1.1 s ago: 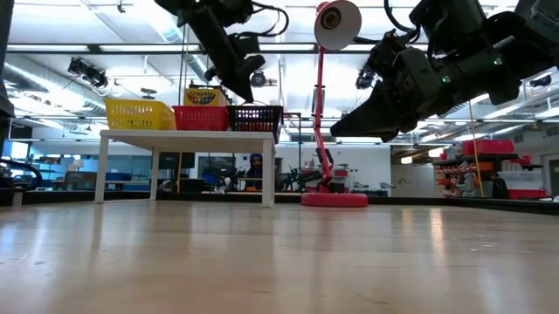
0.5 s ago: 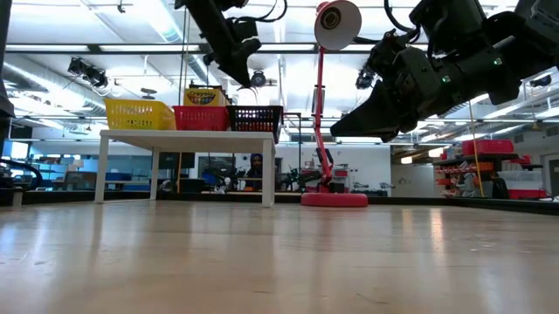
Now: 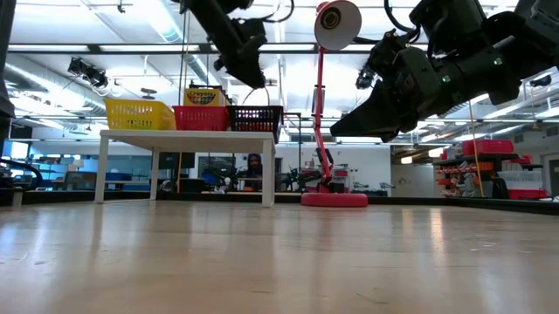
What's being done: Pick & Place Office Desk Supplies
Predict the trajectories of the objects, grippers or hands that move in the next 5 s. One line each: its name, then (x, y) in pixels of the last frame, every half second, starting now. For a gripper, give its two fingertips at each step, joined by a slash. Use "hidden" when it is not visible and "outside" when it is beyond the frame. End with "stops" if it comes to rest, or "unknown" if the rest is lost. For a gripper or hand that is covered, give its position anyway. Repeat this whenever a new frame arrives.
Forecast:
robot's left gripper: (257, 88)/(263, 87) (254, 93)/(258, 93) (256, 84)/(263, 82) (247, 53)/(247, 53) (194, 59)/(194, 59) (173, 68)/(173, 68) (158, 84)/(158, 83) (159, 92)/(159, 92) stops
robot's right gripper: (332, 130)/(332, 131) (323, 118)/(323, 118) (317, 115)/(317, 115) (319, 110)/(319, 110) (387, 124)/(387, 124) (405, 109)/(405, 109) (431, 90)/(431, 90) (426, 104)/(426, 105) (425, 109)/(425, 110) stops

